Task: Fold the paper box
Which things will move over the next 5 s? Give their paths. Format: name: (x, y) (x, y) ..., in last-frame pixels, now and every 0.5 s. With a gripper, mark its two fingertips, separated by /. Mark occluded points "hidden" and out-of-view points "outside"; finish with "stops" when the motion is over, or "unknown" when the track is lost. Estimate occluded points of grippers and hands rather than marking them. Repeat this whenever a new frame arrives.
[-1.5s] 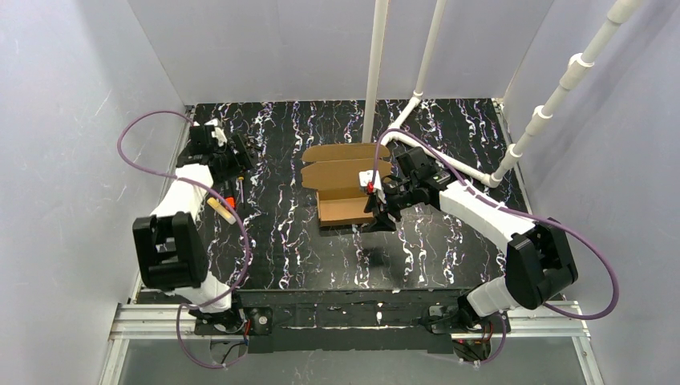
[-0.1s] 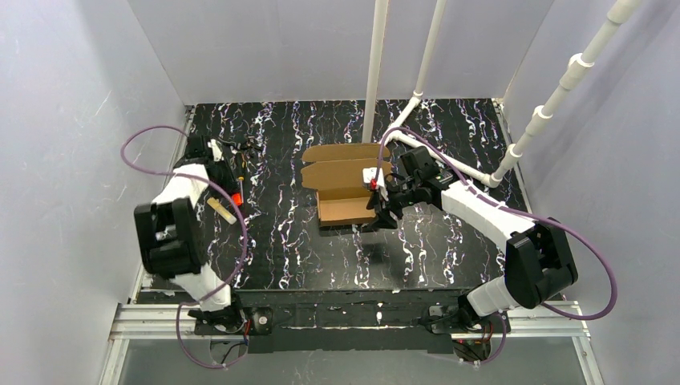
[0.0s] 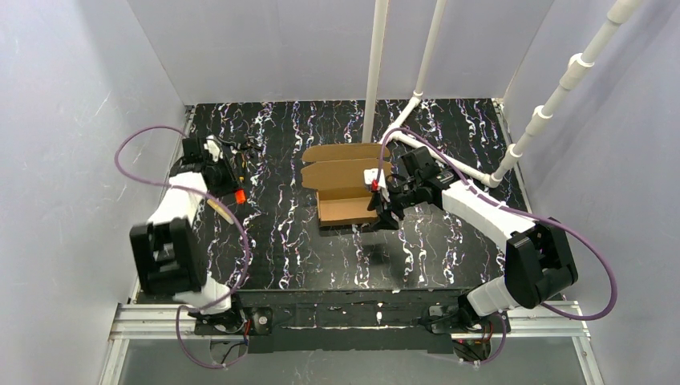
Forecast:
black marker with orange cap: (236, 186) (298, 194) (356, 202) stops
yellow highlighter: (221, 211) (221, 211) (221, 211) hidden (221, 211) (221, 211) (225, 208) (247, 190) (327, 195) (347, 212) (348, 219)
robot's left gripper: (236, 189)/(243, 186) (328, 200)/(332, 205) (350, 192)/(353, 200) (321, 172)/(343, 193) (240, 217)/(264, 200) (214, 218)/(232, 202) (214, 219)/(226, 207) (221, 216)/(223, 213) (283, 191)/(286, 191) (339, 198)/(342, 202) (336, 193)/(344, 205)
robot's right gripper: (369, 228)/(368, 210) (388, 225)/(387, 206) (393, 220)/(393, 201) stops

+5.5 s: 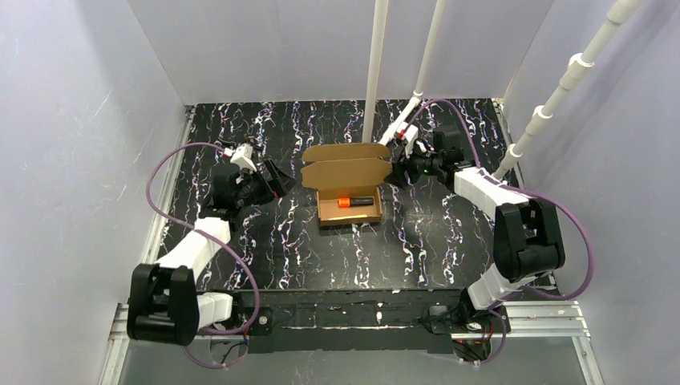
brown cardboard box: (346, 186) (346, 186) (346, 187) (356, 197) (363, 205) (362, 207) (361, 214) (357, 217) (357, 218) stops
black marker with orange cap: (356, 202) (356, 202) (356, 202) (364, 210) (373, 218) (372, 220) (371, 229) (364, 231) stops
yellow highlighter: (348, 220) (348, 220) (347, 218) (360, 229) (371, 236) (371, 238) (367, 248) (360, 249) (360, 249) (358, 253) (358, 254)
robot's left gripper: (276, 188)/(297, 181) (294, 178)/(308, 171) (302, 180)/(314, 174) (315, 195)/(323, 194) (322, 201)/(328, 200) (326, 208)/(332, 208) (326, 210)/(327, 210) stops
robot's right gripper: (384, 178)/(393, 165) (381, 173)/(387, 167) (380, 172)/(380, 172) (388, 181)/(388, 181) (394, 185)/(394, 185) (392, 187)/(392, 187) (392, 199)/(394, 193) (414, 194)/(415, 191) (389, 187)/(390, 187) (392, 196)/(393, 195) (395, 200)/(395, 199)

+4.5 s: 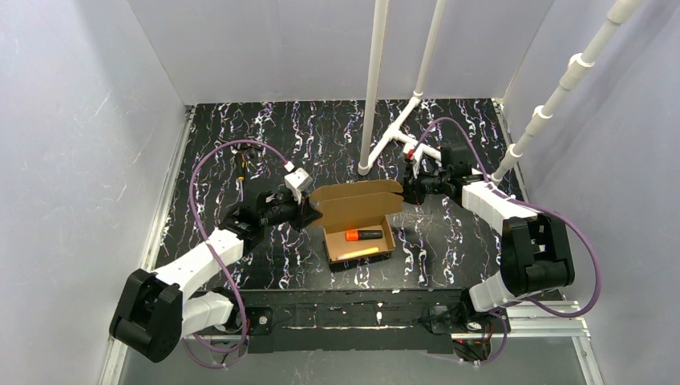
black marker with orange cap: (364, 235) (364, 236) (364, 236) (364, 237) (362, 233) (363, 233) (363, 234) (362, 237) (360, 238) (355, 242) (353, 246)
yellow highlighter: (358, 253) (358, 254) (357, 254) (356, 255) (357, 250) (357, 250) (356, 251) (355, 252) (353, 251) (344, 255) (338, 259)
robot's right gripper: (391, 195)/(391, 195) (395, 199)/(396, 198) (391, 210)/(391, 209) (399, 202)/(399, 201) (401, 198)/(402, 196) (387, 198)/(387, 197) (385, 202)/(385, 202) (379, 203)/(381, 199) (379, 207)/(384, 197) (377, 212)/(381, 201) (374, 223)/(374, 211)

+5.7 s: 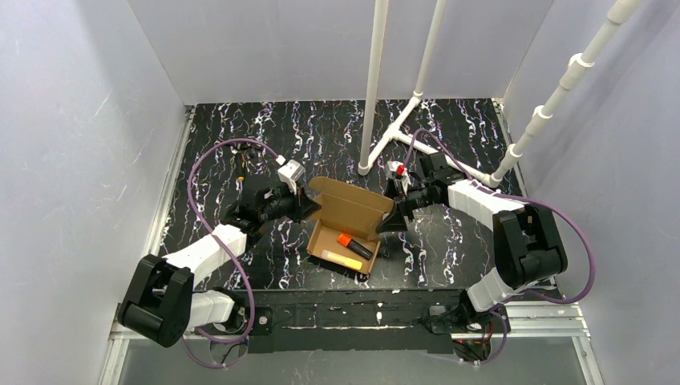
brown cardboard box: (348, 225) (348, 224) (349, 224) (350, 224) (351, 225) (354, 227) (358, 229) (362, 230) (362, 226) stops
black marker with orange cap: (356, 247) (357, 244) (358, 243) (359, 244) (362, 244) (367, 245) (371, 245) (376, 245) (376, 241) stops
yellow highlighter: (342, 259) (346, 258) (349, 257) (351, 257) (353, 256) (358, 258) (364, 259) (369, 258) (369, 254) stops
robot's left gripper: (321, 205)/(322, 206) (320, 204)/(320, 205) (320, 206)/(324, 209) (305, 197)/(315, 200) (286, 207)/(294, 202) (289, 203)/(300, 196) (300, 206)/(310, 201) (305, 202)/(317, 208) (307, 208)/(317, 215) (295, 201)/(310, 210) (291, 208)/(307, 209)
robot's right gripper: (375, 229)/(372, 214) (373, 220)/(372, 216) (373, 215)/(373, 215) (375, 215)/(375, 215) (377, 215)/(377, 215) (379, 217)/(379, 217) (388, 218)/(388, 218) (387, 214)/(387, 214) stops

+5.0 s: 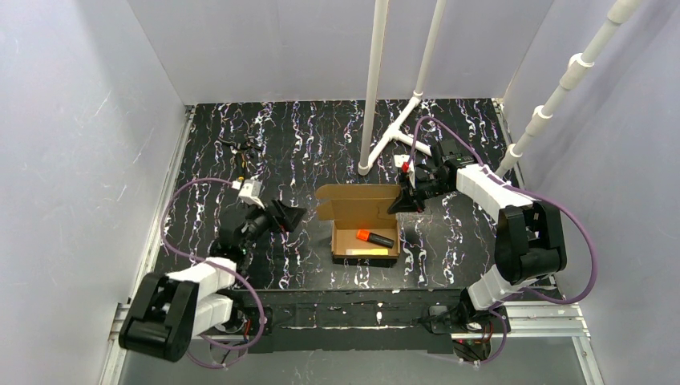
robot's left gripper: (287, 206)/(306, 208) (306, 209)/(314, 210) (327, 212)/(332, 217) (334, 210)/(339, 215) (339, 210)/(343, 215) (342, 215)/(343, 216) (339, 208)/(344, 216) (312, 196)/(327, 206) (322, 209)/(328, 209) (327, 213)/(332, 214) (331, 215)/(336, 216)
robot's right gripper: (387, 210)/(387, 210) (387, 212)/(387, 212) (387, 210)/(387, 210) (387, 211)/(387, 211) (387, 212)/(387, 212) (388, 216)/(388, 216) (387, 216)/(387, 216) (387, 206)/(387, 206) (390, 211)/(390, 202) (397, 212)/(398, 199) (399, 215)/(398, 204)

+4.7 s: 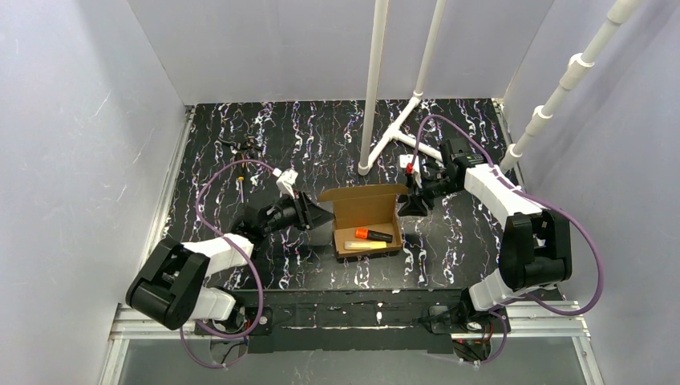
robot's left gripper: (330, 214)/(334, 215) (331, 216)/(336, 216) (328, 221)/(333, 221) (327, 229)/(332, 230) (327, 233)/(332, 232) (324, 234)/(329, 233) (314, 225)/(320, 225) (325, 213)/(330, 213) (331, 215)/(335, 215) stops
robot's right gripper: (398, 214)/(398, 202) (399, 215)/(398, 204) (401, 216)/(400, 204) (404, 223)/(402, 210) (410, 230)/(409, 216) (429, 226)/(429, 209) (385, 179)/(387, 156) (375, 185)/(375, 173) (376, 187)/(376, 187) (378, 194)/(378, 194) (381, 201)/(381, 201)

